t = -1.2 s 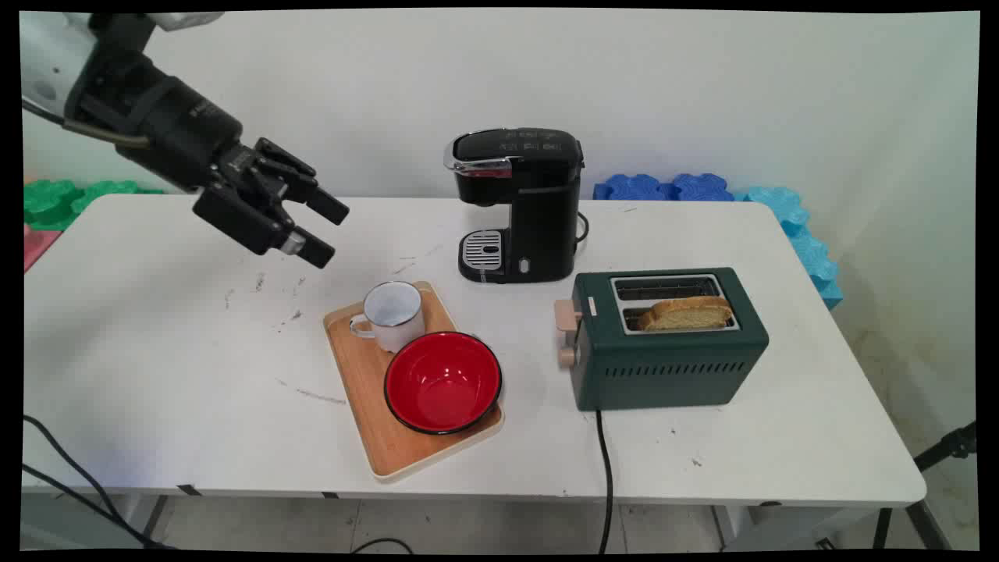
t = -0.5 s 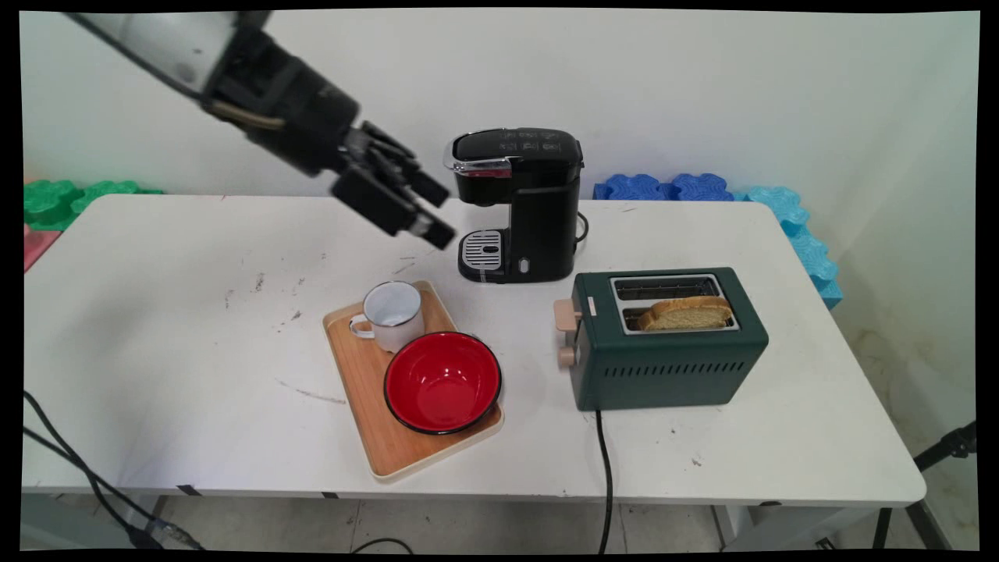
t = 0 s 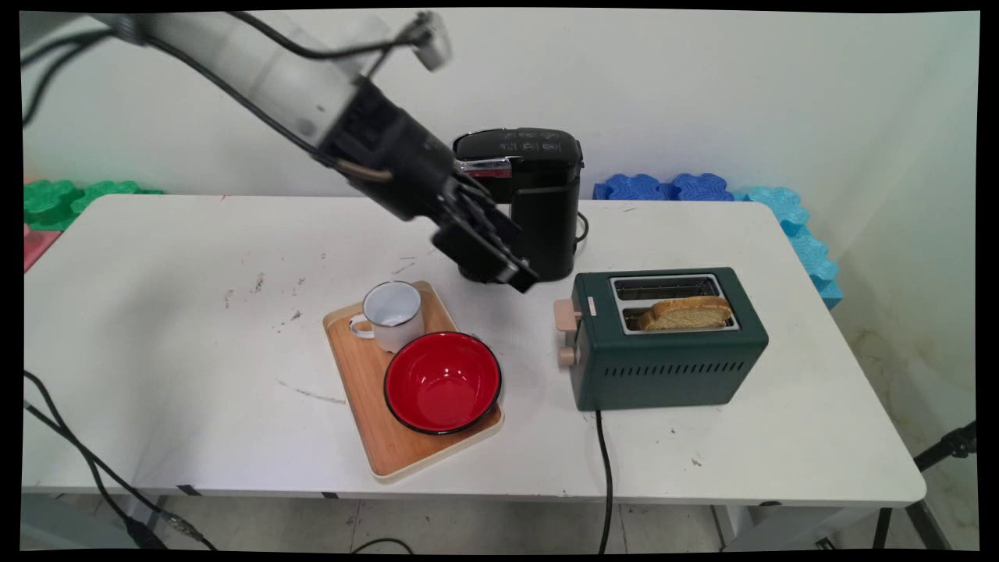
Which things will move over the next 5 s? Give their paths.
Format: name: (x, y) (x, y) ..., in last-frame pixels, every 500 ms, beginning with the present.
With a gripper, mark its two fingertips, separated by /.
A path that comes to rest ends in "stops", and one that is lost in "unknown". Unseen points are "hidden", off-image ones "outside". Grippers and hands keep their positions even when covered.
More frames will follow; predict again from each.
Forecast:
beige toaster lever: (565, 315) (565, 315) (565, 315) (565, 316) (565, 318) (565, 319) (565, 321) (564, 326) (562, 330) stops
black robot gripper: (534, 276)/(528, 287) (547, 282)/(542, 291) (561, 287)/(556, 295) (569, 294)/(564, 300) (571, 301)/(566, 307) (571, 307)/(566, 314) (570, 313)/(565, 319) (568, 317)/(562, 323) (567, 320)/(562, 326) stops

